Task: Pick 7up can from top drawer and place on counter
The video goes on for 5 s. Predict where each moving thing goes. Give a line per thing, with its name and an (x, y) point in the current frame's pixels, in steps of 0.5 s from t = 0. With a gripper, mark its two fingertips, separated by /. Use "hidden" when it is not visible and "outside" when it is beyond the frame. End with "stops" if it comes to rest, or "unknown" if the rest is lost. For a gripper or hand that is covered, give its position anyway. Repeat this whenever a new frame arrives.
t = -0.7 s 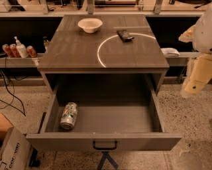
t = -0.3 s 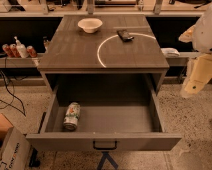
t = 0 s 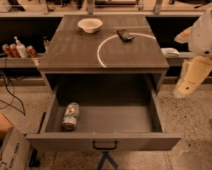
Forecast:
robot gripper: (177, 95)/(175, 39) (149, 99)/(155, 53) (135, 100)/(145, 60) (125, 101)/(136, 63) (109, 105)/(119, 69) (94, 111)/(105, 77) (82, 118)/(92, 85) (74, 122)/(85, 89) (66, 126)/(77, 93) (64, 128)/(76, 96) (65, 129)/(78, 99)

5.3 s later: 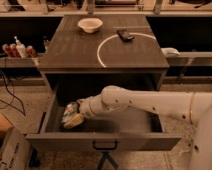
7up can: (70, 115) (71, 113) (73, 109) (85, 99) (103, 91) (114, 73) (113, 58) (107, 50) (102, 46) stops
robot gripper: (65, 127)/(76, 102) (65, 125)/(76, 101) (69, 120)/(79, 97) (83, 112)/(89, 85) (105, 106)/(105, 74) (117, 88)/(116, 55) (113, 70)/(116, 43) (105, 57)/(112, 37) (99, 51)/(108, 37) (98, 51)/(107, 37) (97, 51)/(107, 36)

